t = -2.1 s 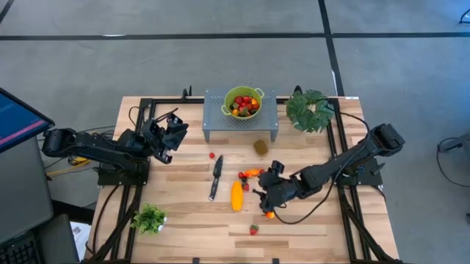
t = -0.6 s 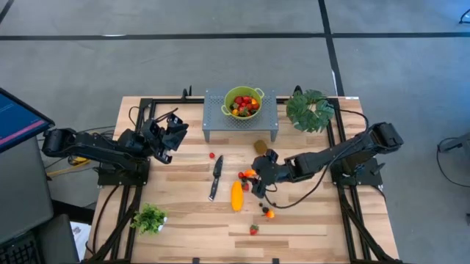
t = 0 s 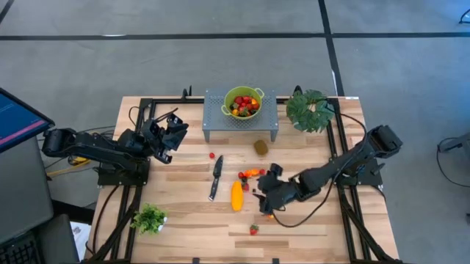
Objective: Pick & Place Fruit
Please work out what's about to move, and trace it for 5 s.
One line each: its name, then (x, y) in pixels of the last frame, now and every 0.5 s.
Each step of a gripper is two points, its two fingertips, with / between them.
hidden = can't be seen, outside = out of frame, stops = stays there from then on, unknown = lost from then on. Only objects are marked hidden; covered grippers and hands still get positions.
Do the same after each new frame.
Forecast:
robot's right gripper: (252, 193)/(256, 180) (260, 190)/(265, 178) (253, 197)/(257, 185) (251, 196)/(255, 185) (252, 192)/(254, 188) (253, 191)/(254, 189) (252, 189)/(252, 189) (287, 177)/(289, 175) (289, 179)/(295, 171) stops

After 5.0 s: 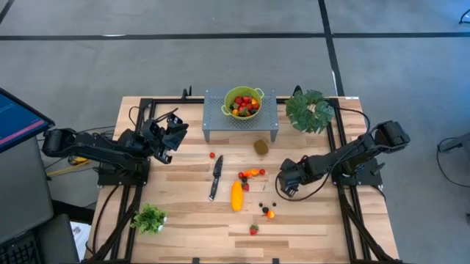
robot's right gripper: (288, 179)/(293, 173) (287, 178)/(289, 175) (286, 177)/(287, 175) (286, 176)/(287, 175) (287, 178)/(292, 172) (291, 184)/(294, 179) (289, 182)/(293, 177) (290, 180)/(291, 179) (282, 180)/(283, 178) (244, 153)/(245, 152) (245, 104)/(245, 102)

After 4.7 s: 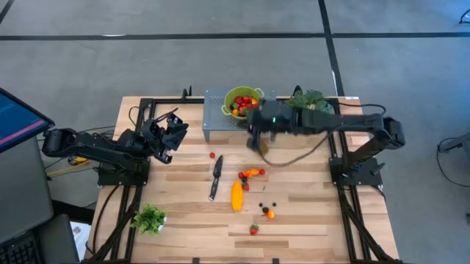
robot's right gripper: (238, 126)/(239, 125) (248, 103)/(249, 102) (250, 104)/(253, 100) (257, 124)/(263, 114) (262, 182)/(264, 172) (262, 177)/(265, 166) (261, 178)/(263, 168) (260, 177)/(263, 167) (260, 175)/(261, 170) (260, 178)/(261, 173) (249, 195)/(248, 190)

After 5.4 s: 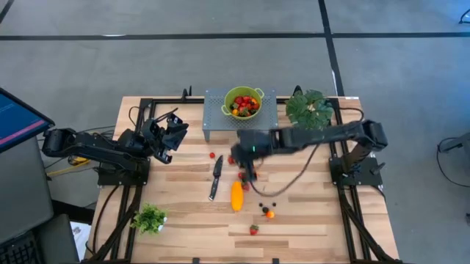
red cherry tomato: (231, 159) (238, 110) (244, 99) stops
robot's right gripper: (231, 164)/(230, 159) (239, 107)/(241, 103) (246, 101)/(248, 98) (246, 104)/(252, 97) (258, 146)/(261, 137) (264, 167)/(268, 157) (253, 158)/(261, 148) (260, 157)/(269, 146) (257, 160)/(266, 150) (255, 149)/(265, 141) (253, 153)/(262, 145)

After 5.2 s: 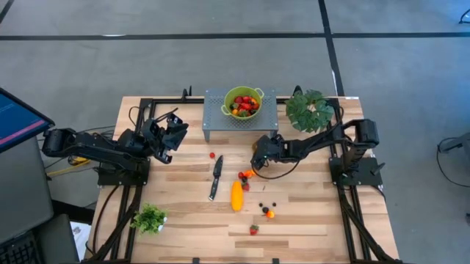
brown kiwi: (259, 147) (258, 148) (258, 148) (246, 158) (223, 144) (234, 106) (247, 96) (248, 97) (250, 98) stops
robot's right gripper: (253, 154)/(262, 146) (254, 155)/(260, 148) (253, 156)/(259, 150) (242, 164)/(247, 156) (222, 151)/(225, 140) (235, 108)/(242, 99) (245, 100)/(254, 94) (246, 101)/(255, 94) (246, 102)/(257, 93) (246, 117)/(255, 104) (257, 185)/(261, 168)

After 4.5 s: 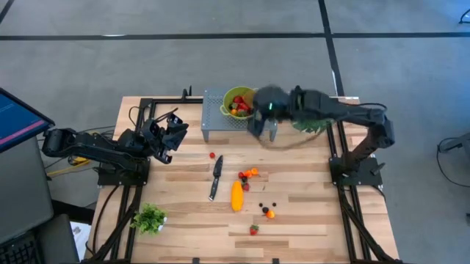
yellow-red cherry: (269, 214) (269, 214) (269, 214) hidden hidden hidden hidden hidden hidden hidden (236, 100)
robot's right gripper: (246, 117)/(255, 104) (257, 185)/(261, 168) (274, 211)/(275, 195) (268, 220)/(268, 204) (268, 224)/(268, 209) (269, 223)/(269, 208) (270, 218)/(270, 212) (266, 221)/(266, 215) (241, 216)/(239, 210) (227, 159)/(226, 152) (236, 107)/(238, 102)

